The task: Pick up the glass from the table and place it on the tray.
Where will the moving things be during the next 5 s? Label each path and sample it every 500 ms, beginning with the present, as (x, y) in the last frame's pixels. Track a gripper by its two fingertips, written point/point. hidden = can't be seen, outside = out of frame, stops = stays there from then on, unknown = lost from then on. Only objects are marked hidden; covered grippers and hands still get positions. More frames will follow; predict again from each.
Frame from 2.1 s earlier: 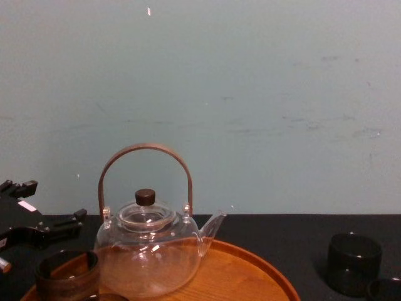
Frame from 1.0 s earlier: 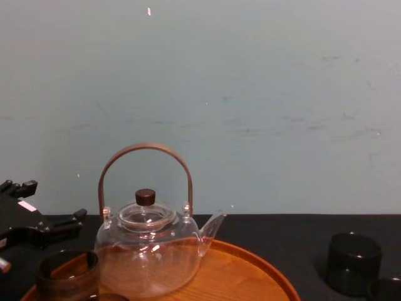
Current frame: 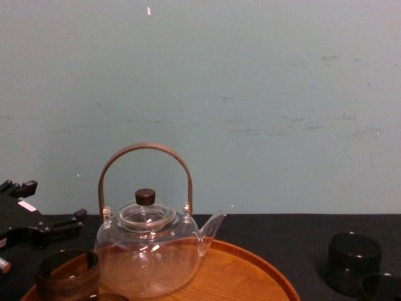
brown tinted glass: (385, 294) (385, 294) (384, 289) (350, 281) (291, 286) (249, 290) (227, 293) (218, 297) (217, 299) stops
right gripper: outside outside (392, 287)/(370, 300) (355, 275)/(327, 300) (294, 284)/(266, 300) (256, 287)/(227, 300) (235, 291)/(207, 300) (226, 300)/(198, 300) (225, 300)/(197, 300) (226, 300)/(194, 300) (229, 293)/(194, 300)

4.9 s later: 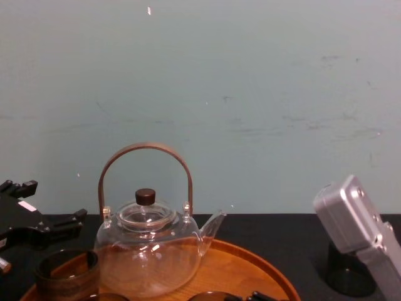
right gripper: (227, 300)/(192, 300) (239, 263)/(202, 300) (283, 233)/(245, 281) (367, 234)/(346, 279) (400, 235)/(386, 275) (400, 235)/(384, 270) (384, 245)/(355, 272) (369, 246)/(335, 269) (363, 245)/(329, 268) stops

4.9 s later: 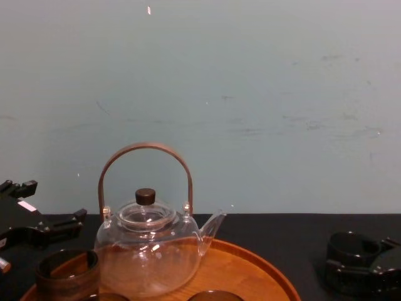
dark smoked glass: (352, 263) (352, 263) (352, 263) (352, 263) (352, 263) (352, 263) (352, 263) (339, 256) (308, 245) (271, 246) (252, 254)
right gripper: (363, 245)/(328, 268) (362, 246)/(330, 267) (362, 246)/(330, 267) (362, 246)/(330, 267) (362, 246)/(330, 267) (362, 246)/(330, 267) (362, 246)/(330, 267) (349, 239)/(318, 261) (317, 228)/(287, 251) (280, 228)/(250, 252) (261, 236)/(231, 259)

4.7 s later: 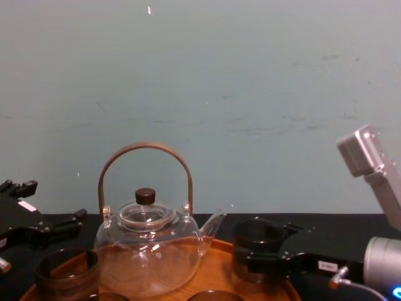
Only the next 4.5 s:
dark smoked glass: (258, 251) (248, 256) (237, 261) (237, 262) (235, 265) stops
right gripper: (267, 233)/(237, 256) (257, 238)/(227, 261) (246, 243)/(216, 267) (247, 242)/(216, 267) (248, 235)/(217, 262) (259, 215)/(227, 242) (296, 198)/(264, 222) (358, 198)/(323, 217) (382, 208)/(345, 228) (379, 206)/(343, 226)

